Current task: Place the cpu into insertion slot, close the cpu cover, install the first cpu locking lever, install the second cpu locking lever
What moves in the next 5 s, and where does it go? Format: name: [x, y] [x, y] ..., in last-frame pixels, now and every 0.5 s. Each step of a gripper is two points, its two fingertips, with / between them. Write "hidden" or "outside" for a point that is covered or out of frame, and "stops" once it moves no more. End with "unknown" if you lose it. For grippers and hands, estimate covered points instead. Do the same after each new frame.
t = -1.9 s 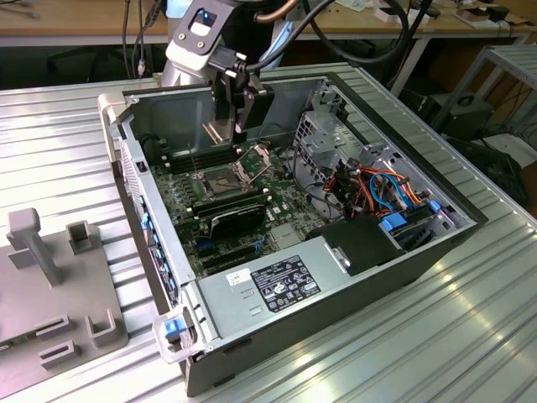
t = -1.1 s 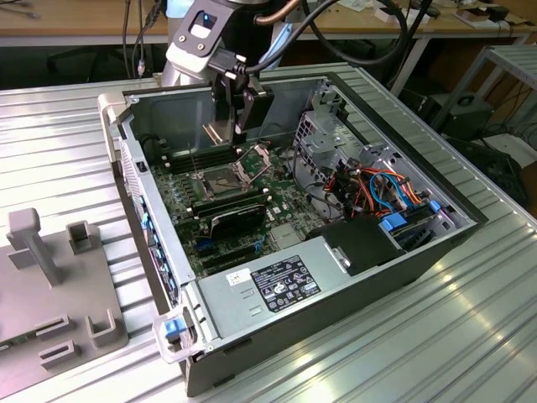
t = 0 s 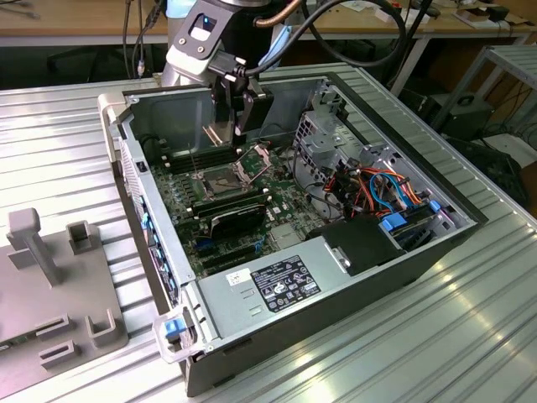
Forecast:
silver CPU chip: [220, 133] [220, 133] [220, 134] [221, 137] [223, 139] [224, 142] [226, 145] stops
gripper: [237, 146]/[223, 126] [237, 146]/[223, 126] [237, 146]/[223, 126] [239, 148]/[224, 128] [240, 150]/[226, 130] [241, 154]/[226, 134] [242, 157]/[228, 138] stops

